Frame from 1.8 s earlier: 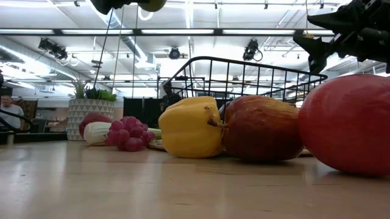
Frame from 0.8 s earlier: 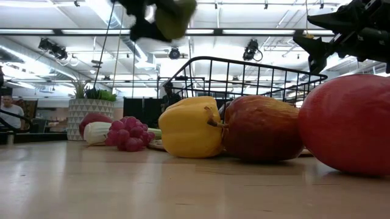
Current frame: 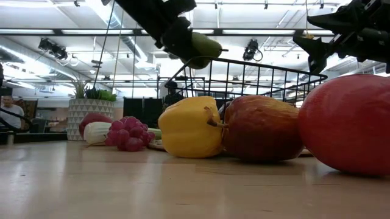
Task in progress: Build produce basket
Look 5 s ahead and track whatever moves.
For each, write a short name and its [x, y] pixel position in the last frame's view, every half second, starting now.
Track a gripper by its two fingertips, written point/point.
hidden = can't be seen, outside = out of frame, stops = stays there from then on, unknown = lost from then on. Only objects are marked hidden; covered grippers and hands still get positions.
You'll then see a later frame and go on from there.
green pear: [200, 51] [220, 64] [227, 52] [229, 86] [237, 91] [245, 96] [253, 100] [251, 100] stops
robot's left gripper: [192, 62]/[200, 65] [214, 77]/[223, 77] [220, 65]/[231, 63] [220, 99]/[230, 97] [228, 97]/[235, 88] [229, 87]/[238, 76] [223, 63]/[224, 57] [220, 45]/[194, 51] [196, 54]/[171, 73] [173, 32]/[118, 66] [142, 57]/[102, 83]

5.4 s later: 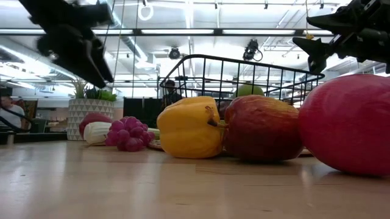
red pomegranate: [96, 127] [96, 127] [92, 128] [88, 128] [86, 128] [87, 124] [89, 117] [116, 79] [116, 28] [119, 4] [134, 8]
robot's left gripper: [114, 81]/[105, 87] [110, 107]/[117, 112] [103, 113]/[109, 122] [92, 117]/[92, 126] [94, 119]/[94, 127] [95, 121]/[92, 128] [98, 111]/[95, 116] [131, 80]/[124, 71] [136, 44]/[112, 5] [141, 19]/outside [153, 23]/outside

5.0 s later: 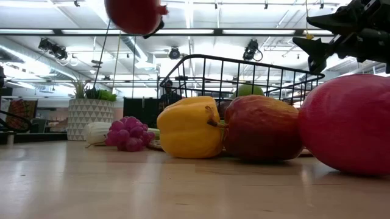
red pomegranate: [134, 8] [185, 30] [197, 17] [208, 5] [209, 6] [210, 22] [212, 33] [213, 34] [208, 53] [203, 72] [200, 87]
robot's left gripper: [153, 23]/outside [194, 24]/[175, 20] outside/[188, 23] outside/[195, 20] outside/[195, 17] [215, 13]/[198, 13] [207, 50]/[216, 16] [206, 49]/[219, 15] [209, 48]/[215, 16] [203, 75]/[210, 52] [198, 85]/[204, 78]

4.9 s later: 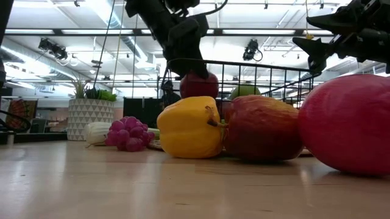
red pomegranate: [199, 87] [202, 85] [211, 75] [208, 78] [202, 84] [195, 91] stops
robot's left gripper: [198, 85]/[205, 78] [201, 83]/[205, 77] [212, 75]/[213, 66] [214, 58]/[214, 49] [207, 65]/[201, 45] [211, 61]/[208, 54] [191, 42]/[192, 42] [161, 40]/[162, 28] [131, 30]/[123, 13] [106, 29]/[82, 5] [98, 26]/[65, 2]

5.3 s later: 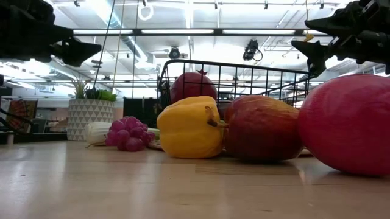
robot's left gripper: [101, 47]/[73, 33] [101, 48]/[74, 39] [101, 44]/[75, 43] stops
robot's right gripper: [303, 26]/[291, 43] [303, 26]/[291, 43] [303, 26]/[291, 43] [311, 3]/[296, 21] [308, 7]/[294, 25] outside/[287, 17] [309, 2]/[281, 30] outside/[305, 33] outside/[381, 55] outside outside

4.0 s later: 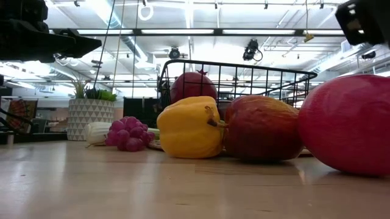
robot's right gripper: outside/[381, 55] outside outside outside outside/[351, 39] outside outside outside outside outside outside

